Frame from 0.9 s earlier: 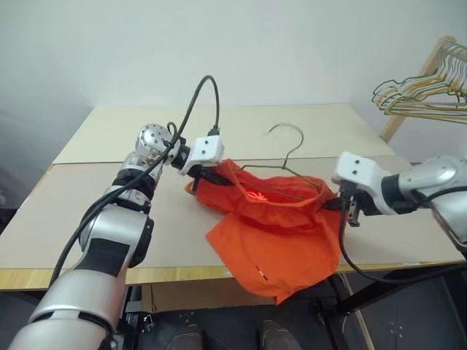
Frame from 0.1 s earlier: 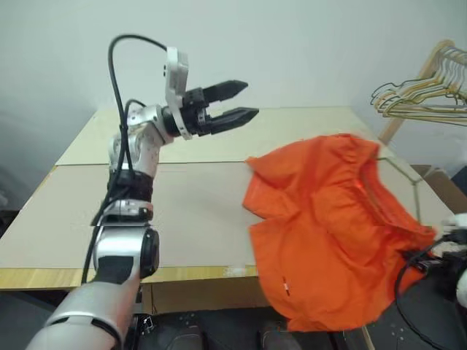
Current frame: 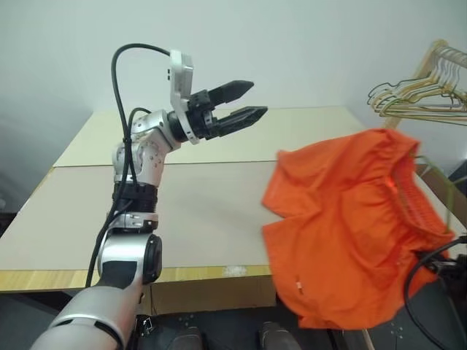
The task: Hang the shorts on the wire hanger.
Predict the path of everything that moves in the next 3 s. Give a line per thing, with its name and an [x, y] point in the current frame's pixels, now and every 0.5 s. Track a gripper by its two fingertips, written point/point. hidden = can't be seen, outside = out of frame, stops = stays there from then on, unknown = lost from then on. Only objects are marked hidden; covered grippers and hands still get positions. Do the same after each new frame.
orange shorts: [352, 228] [412, 241] [434, 246] [432, 248] [433, 252] [432, 254] [438, 294]
left gripper: [254, 84]/[268, 109] [262, 82]/[278, 108] [263, 83]/[281, 109] [265, 86]/[282, 114] [267, 89]/[284, 117] [256, 94]/[272, 124] [223, 136]/[237, 168]
right gripper: [416, 252]/[414, 255] outside outside outside outside outside [345, 138]/[315, 161]

